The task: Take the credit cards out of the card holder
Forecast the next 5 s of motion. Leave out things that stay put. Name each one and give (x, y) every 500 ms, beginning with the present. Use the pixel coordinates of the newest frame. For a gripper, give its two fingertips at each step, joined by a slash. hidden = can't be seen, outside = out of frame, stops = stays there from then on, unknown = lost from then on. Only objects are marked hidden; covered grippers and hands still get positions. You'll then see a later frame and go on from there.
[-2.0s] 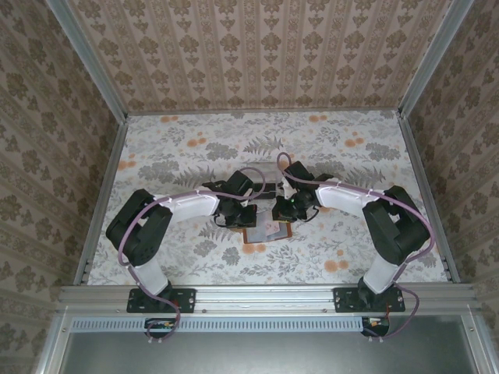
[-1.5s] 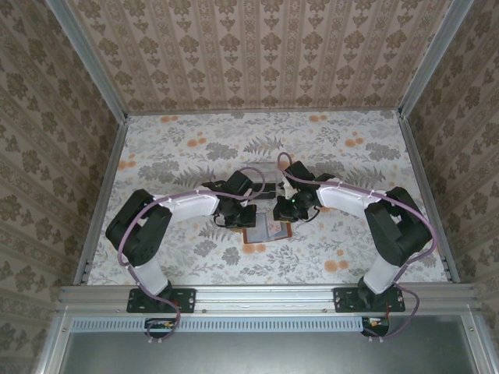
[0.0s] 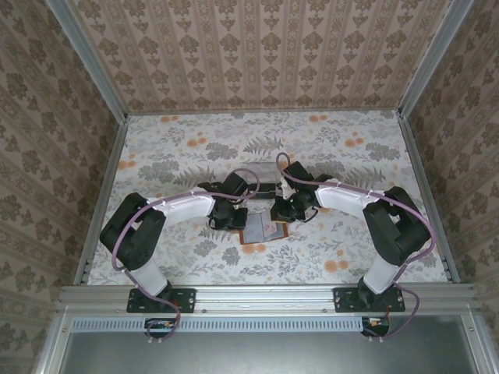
first pink credit card: (269, 224) (270, 224) (273, 225) (274, 211) (273, 188) (263, 179) stops
robot's left gripper: (239, 228)/(239, 228) (239, 228)/(239, 228) (240, 225)/(240, 225) (234, 223)/(234, 223) (233, 220)/(233, 220) (229, 217)/(229, 217) (226, 216)/(226, 216) (224, 216)/(225, 216) (225, 216)/(225, 216) stops
robot's right gripper: (272, 220)/(274, 220) (273, 220)/(273, 220) (274, 221)/(275, 221) (276, 206)/(276, 206) (271, 181)/(271, 181) (268, 177)/(268, 176) (263, 170)/(263, 169) (264, 178)/(264, 175) (265, 173)/(265, 168) (263, 179)/(263, 174) (262, 182)/(263, 181)

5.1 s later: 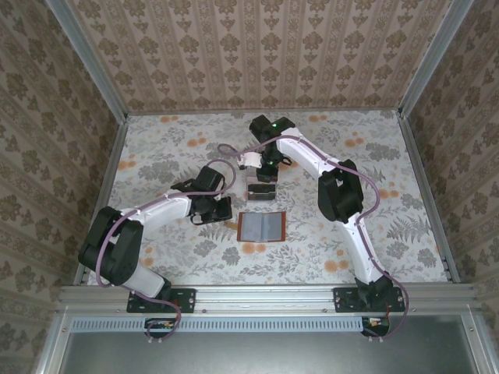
robot's left gripper: (229, 216)/(229, 216) (229, 216)/(229, 216) (228, 216)/(229, 216) (229, 216)/(229, 216) (230, 216)/(230, 216) (231, 215)/(231, 215) (231, 216)/(231, 215) (235, 215)/(235, 215) (237, 224)/(238, 224) (243, 230)/(243, 229) (243, 236)/(244, 236)
robot's right gripper: (262, 181)/(262, 181) (263, 183)/(263, 180) (263, 178)/(263, 175) (263, 179)/(263, 178) (264, 182)/(264, 179) (264, 176)/(264, 171) (263, 172)/(264, 167) (264, 174)/(265, 169) (265, 166)/(268, 160) (267, 182)/(272, 178) (272, 205)/(276, 204)

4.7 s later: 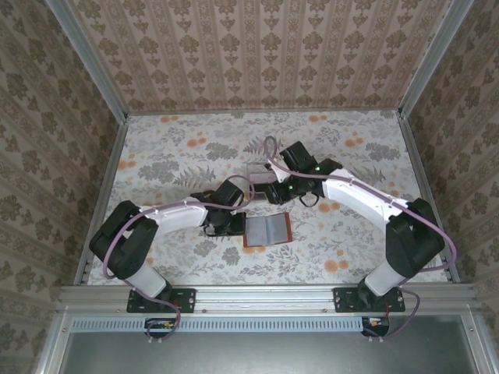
robot's left gripper: (242, 232)/(242, 232) (244, 236)/(244, 236) (247, 234)/(247, 234) (248, 234)/(249, 234) (248, 234)/(249, 234) (249, 234)/(249, 234) (249, 233)/(249, 233) (249, 233)/(249, 233) (249, 233)/(249, 233) (245, 230)/(246, 230) (252, 228)/(252, 228)
robot's right gripper: (268, 197)/(273, 194) (271, 206)/(275, 205) (263, 221)/(266, 222) (252, 234)/(256, 234) (256, 236)/(262, 236) (265, 235)/(278, 232) (278, 232)/(285, 230) (286, 232)/(287, 232) (293, 234)/(299, 233) (287, 229)/(292, 228) (266, 227)/(270, 227)

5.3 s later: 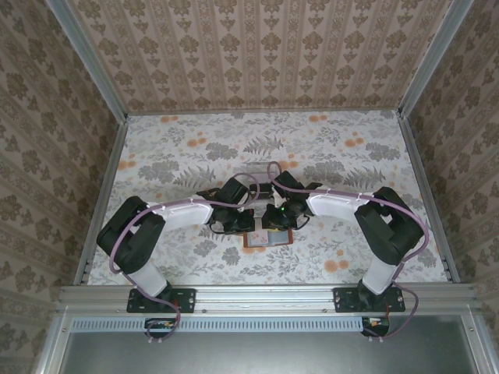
second pink credit card: (259, 232) (259, 231) (262, 231) (262, 231) (261, 231) (262, 231) (264, 230) (270, 230) (270, 230) (271, 229) (277, 221)
robot's left gripper: (252, 230)/(253, 230) (252, 230)/(252, 230) (251, 231)/(251, 231) (248, 231)/(249, 231) (250, 231)/(250, 230) (251, 232)/(251, 232) (251, 232)/(251, 232) (250, 231)/(250, 231) (241, 228)/(242, 228) (239, 235)/(240, 235) (240, 235)/(241, 235)
robot's right gripper: (264, 228)/(268, 228) (264, 229)/(269, 230) (266, 229)/(271, 229) (267, 228)/(273, 229) (266, 229)/(271, 230) (265, 229)/(268, 230) (272, 226)/(273, 226) (280, 226)/(281, 226) (273, 225)/(276, 225) (273, 226)/(274, 227) (279, 213)/(279, 213)

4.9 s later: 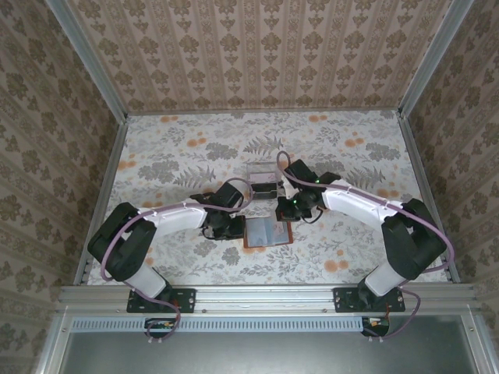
second pink credit card: (278, 225) (273, 203) (264, 182) stops
robot's right gripper: (279, 219)/(279, 219) (278, 195)/(278, 194) (270, 177)/(270, 176) (265, 173)/(265, 173) (264, 175)/(264, 175) (263, 173)/(263, 168) (266, 163)/(269, 157) (272, 185)/(276, 183) (268, 210)/(272, 210) (260, 230)/(265, 231) (258, 235)/(264, 235)

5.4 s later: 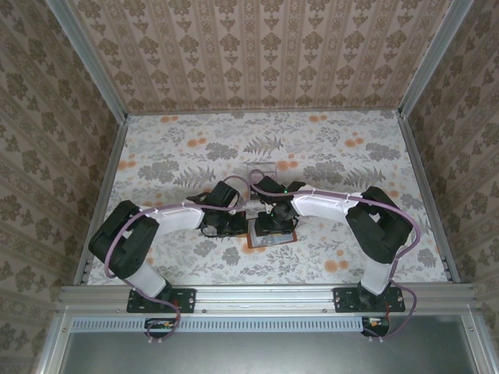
robot's right gripper: (261, 234)/(274, 233) (266, 233)/(280, 231) (277, 229)/(289, 228) (282, 234)/(294, 233) (281, 236)/(290, 235) (269, 227)/(277, 227) (257, 231)/(262, 231) (262, 229)/(267, 230) (260, 227)/(264, 228) (258, 229)/(262, 230) (262, 229)/(268, 229)

